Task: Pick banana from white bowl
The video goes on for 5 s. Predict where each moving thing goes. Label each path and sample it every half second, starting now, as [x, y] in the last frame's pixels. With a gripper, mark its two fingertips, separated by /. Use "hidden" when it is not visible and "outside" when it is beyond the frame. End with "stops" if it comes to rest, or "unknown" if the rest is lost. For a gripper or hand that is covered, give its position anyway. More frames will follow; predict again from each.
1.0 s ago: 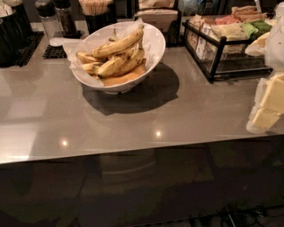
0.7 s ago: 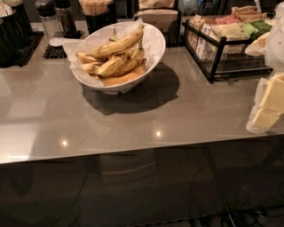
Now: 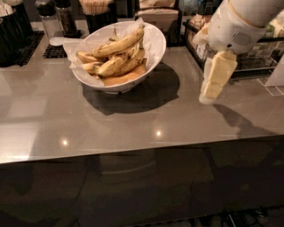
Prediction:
spotted yellow banana: [120, 45] [120, 45] [120, 45] [120, 45] [120, 45] [120, 45] [120, 45] [121, 45] [120, 45] [126, 43] [131, 43]
robot gripper: [205, 101]/[194, 41] [177, 83]/[165, 30] [170, 74]/[157, 21] [158, 61]/[143, 7] [143, 61]/[128, 12] [131, 68]/[116, 25] [125, 71]/[112, 39] [120, 66]/[113, 43] [119, 65]/[113, 43] [126, 58]/[121, 39] [132, 56]/[127, 37]

